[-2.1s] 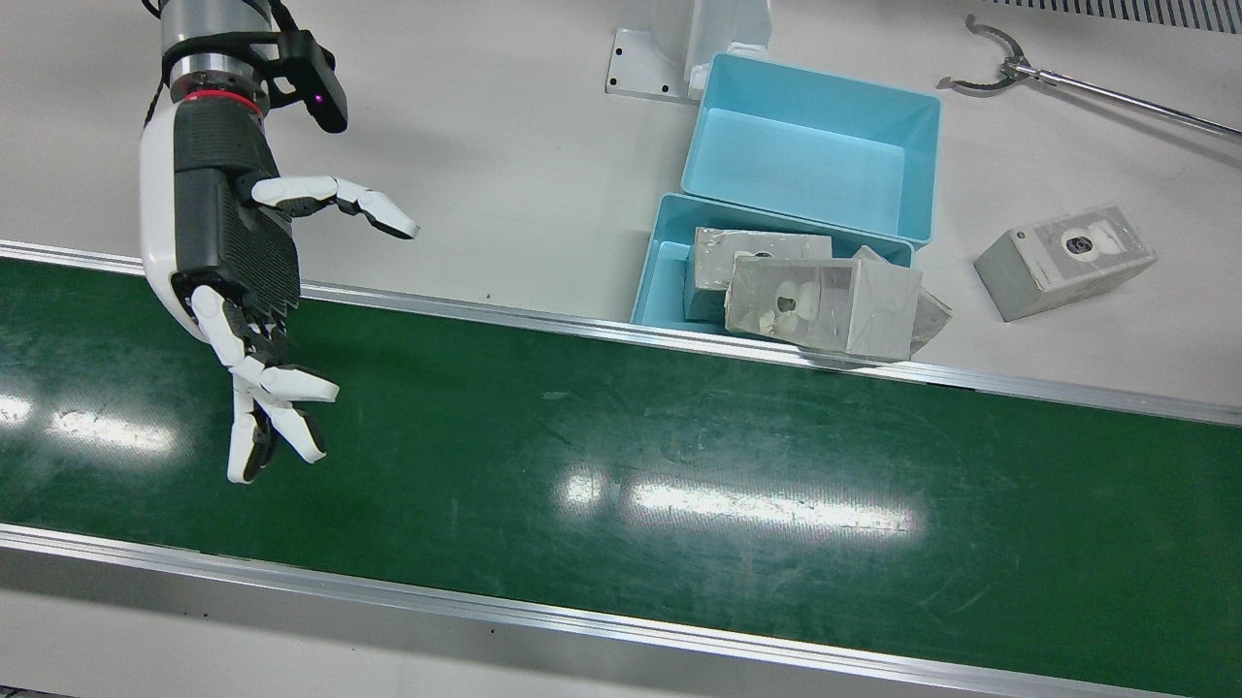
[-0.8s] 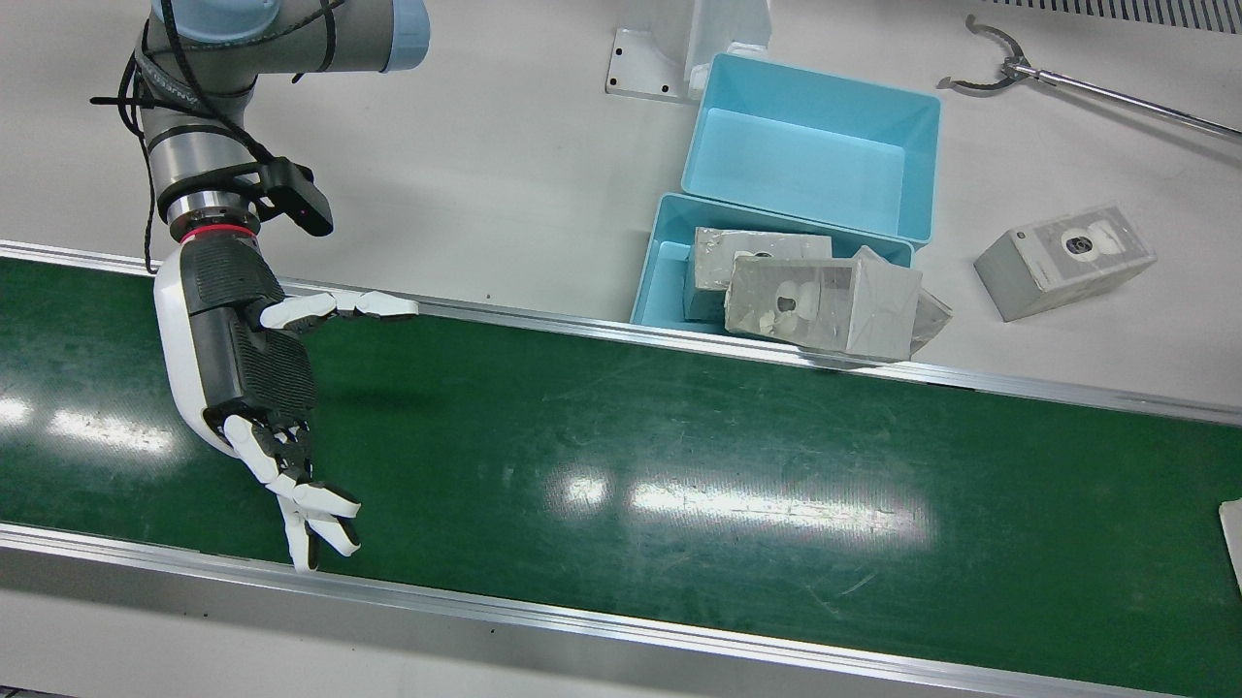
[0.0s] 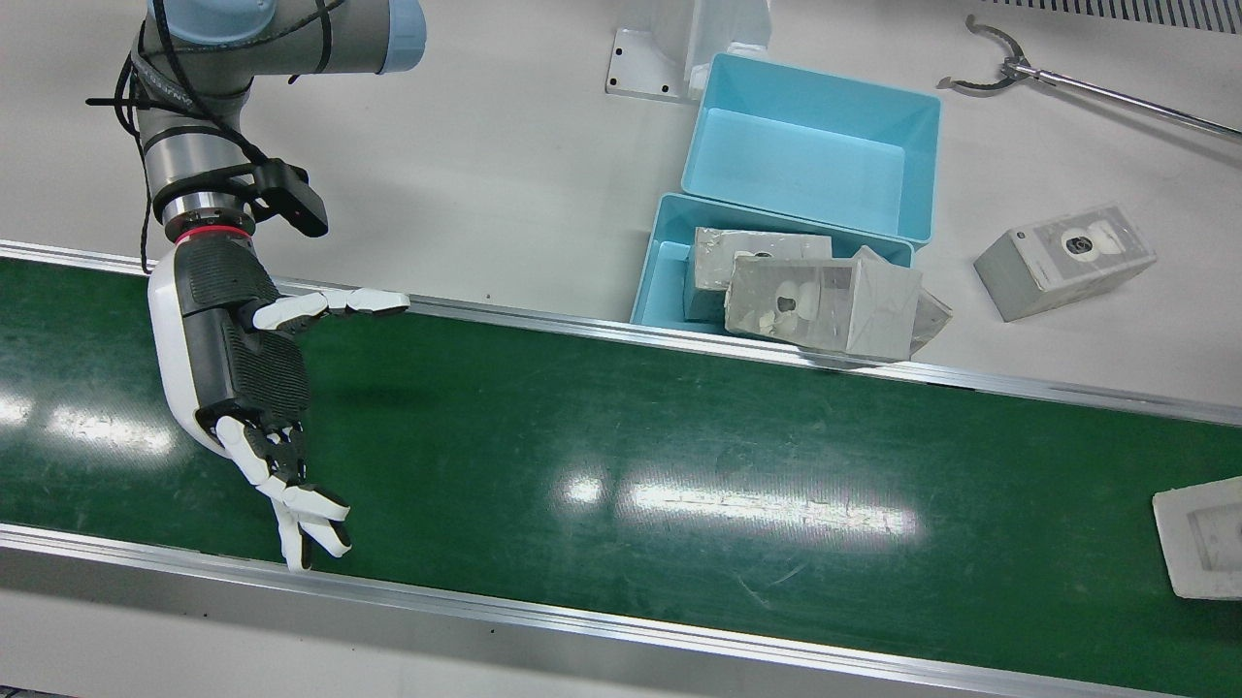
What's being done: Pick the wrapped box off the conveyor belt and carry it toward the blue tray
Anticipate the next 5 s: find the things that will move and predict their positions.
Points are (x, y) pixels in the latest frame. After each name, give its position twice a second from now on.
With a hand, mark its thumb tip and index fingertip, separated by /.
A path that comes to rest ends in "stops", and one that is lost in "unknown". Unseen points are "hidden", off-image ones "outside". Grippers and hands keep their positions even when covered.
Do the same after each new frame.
large wrapped white box: (1240, 535) (1211, 526) (1177, 518) (1137, 509) (1096, 503) (1055, 496) (1014, 490) (965, 483) (916, 476) (868, 470) (820, 463)
five-fingered robot hand: (408, 302)/(347, 514) (409, 310)/(348, 517) (411, 314)/(353, 518) (418, 306)/(371, 509) (426, 308)/(383, 506) (433, 312)/(394, 504) (441, 315)/(404, 502) (439, 318)/(401, 507) (436, 319)/(396, 510) stops

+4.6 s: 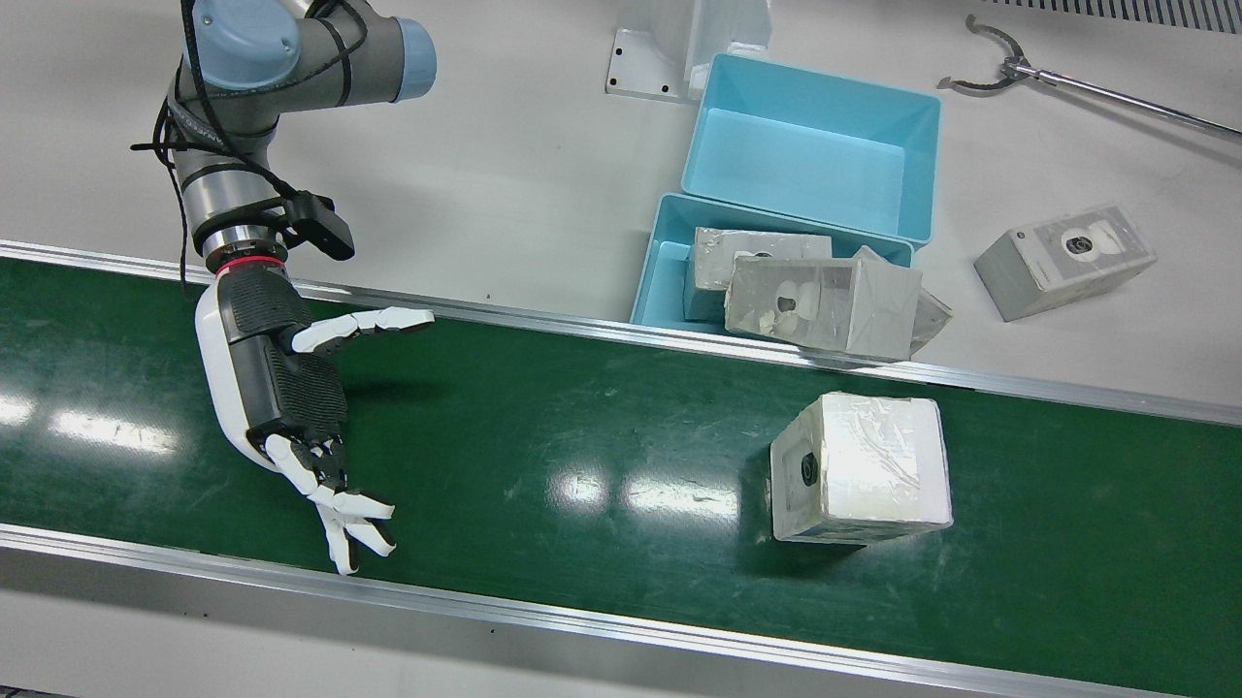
large wrapped white box: (862, 469) (814, 462) (766, 456) (714, 448) (662, 441) (610, 434) (560, 428) (519, 419) (491, 406) (464, 393) (587, 341)
five-fingered robot hand: (433, 316)/(392, 512) (439, 319)/(396, 519) (445, 322)/(400, 525) (457, 315)/(414, 527) (469, 309)/(428, 529) (477, 309)/(437, 526) (482, 314)/(444, 522) (482, 318)/(455, 508) (474, 324)/(469, 482) (467, 329)/(483, 455) (579, 288)/(614, 396)

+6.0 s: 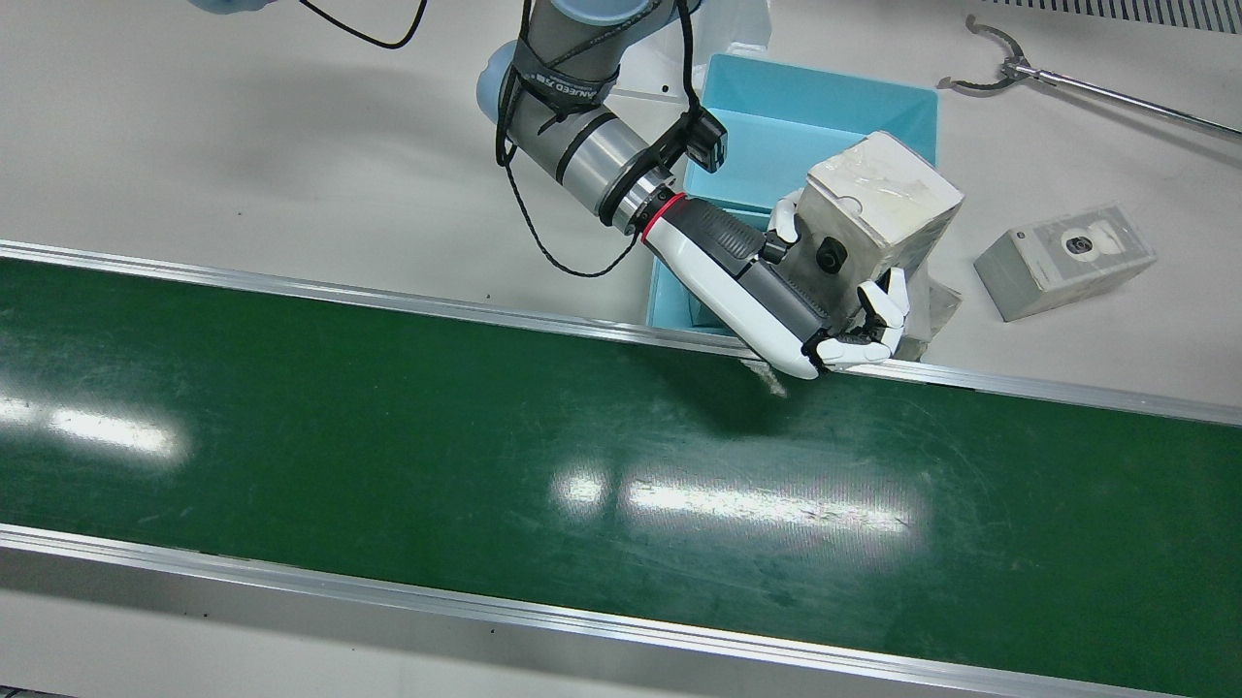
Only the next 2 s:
large wrapped white box: (869, 229) (907, 242) (944, 255) (914, 266) (869, 275)
blue tray holding boxes: (782, 281) (797, 283) (812, 285) stops
five-fingered robot hand: (831, 196)/(898, 273) (879, 199)/(949, 295) (927, 203)/(1000, 316) (928, 151)/(1029, 306) (920, 87)/(1052, 289)

